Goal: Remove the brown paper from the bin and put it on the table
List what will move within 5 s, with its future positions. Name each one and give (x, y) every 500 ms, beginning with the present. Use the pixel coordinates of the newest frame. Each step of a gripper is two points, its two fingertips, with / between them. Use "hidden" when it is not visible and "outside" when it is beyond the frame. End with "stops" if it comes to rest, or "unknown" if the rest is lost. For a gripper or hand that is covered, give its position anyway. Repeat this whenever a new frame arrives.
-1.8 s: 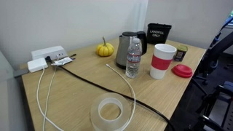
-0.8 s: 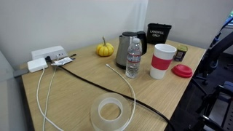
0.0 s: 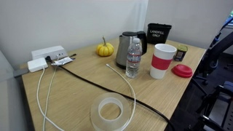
gripper: outside outside outside outside outside outside outside outside outside (181, 2)/outside (179, 2)/outside

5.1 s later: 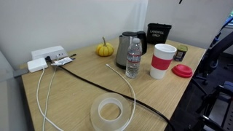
gripper: (179, 2)/outside (179, 2)/outside outside outside outside outside outside outside (172, 3)/(160, 2) (171, 8)/(160, 6) (169, 15)/(160, 14)

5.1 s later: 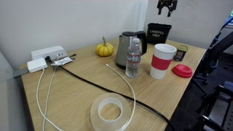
gripper: (168, 17)/(159, 15) (165, 22)/(157, 19) (164, 23)/(157, 19) (164, 23)/(157, 19) (164, 23)/(157, 19) (164, 23)/(157, 19) (164, 22)/(157, 19) (164, 21)/(155, 18) (159, 23)/(151, 19) stops

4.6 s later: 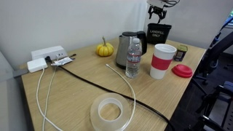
crumpled brown paper: hidden hidden hidden hidden hidden hidden hidden hidden hidden (157, 15) (150, 6)
gripper: (158, 23)/(150, 19) (159, 23)/(151, 19) (161, 24)/(152, 21) (161, 26)/(151, 23) (161, 28)/(152, 25) (160, 30)/(151, 28) (159, 30)/(154, 29) (157, 28)/(157, 28) (158, 23)/(158, 23) (158, 13)/(158, 13) (152, 3)/(152, 3)

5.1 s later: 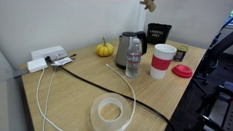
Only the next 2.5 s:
crumpled brown paper: (149, 5) (147, 16) (146, 28) (145, 37) (146, 42) (146, 46)
gripper: (150, 4)/(150, 4) (148, 23)/(148, 23) (147, 30)/(147, 30) (143, 36)/(143, 36) (146, 32)/(139, 30) (148, 28)/(139, 25)

